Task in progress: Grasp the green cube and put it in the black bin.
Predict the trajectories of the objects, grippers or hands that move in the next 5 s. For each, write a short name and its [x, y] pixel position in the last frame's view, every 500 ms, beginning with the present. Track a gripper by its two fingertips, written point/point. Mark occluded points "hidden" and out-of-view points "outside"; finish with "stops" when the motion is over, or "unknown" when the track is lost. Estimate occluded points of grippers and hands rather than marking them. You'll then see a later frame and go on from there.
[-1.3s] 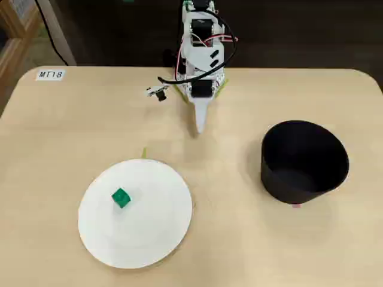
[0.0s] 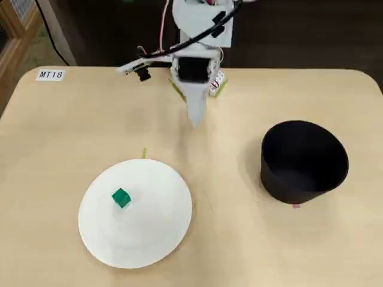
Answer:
green cube: [121, 198] [121, 198] [121, 198] [121, 198] [121, 198] [122, 197] [120, 186] [231, 136] [305, 117] [300, 149] [283, 165]
white robot gripper: [195, 126]/[196, 123] [143, 160]/[146, 157] [116, 178]/[120, 175] [112, 192]/[122, 184] [106, 205]/[128, 189] [112, 207]/[130, 191] [112, 195]/[127, 182] [236, 143]/[229, 132] [317, 123]/[298, 115] [334, 140]/[300, 129] [297, 138]/[284, 131]

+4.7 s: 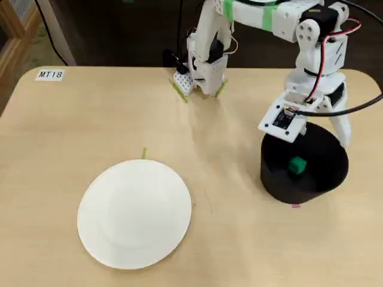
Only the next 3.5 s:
green cube: [297, 166] [279, 164] stops
white robot gripper: [346, 147]/[302, 133] [268, 132]/[266, 127] [214, 120]/[214, 116] [207, 130]/[207, 127] [204, 133]/[204, 130] stops

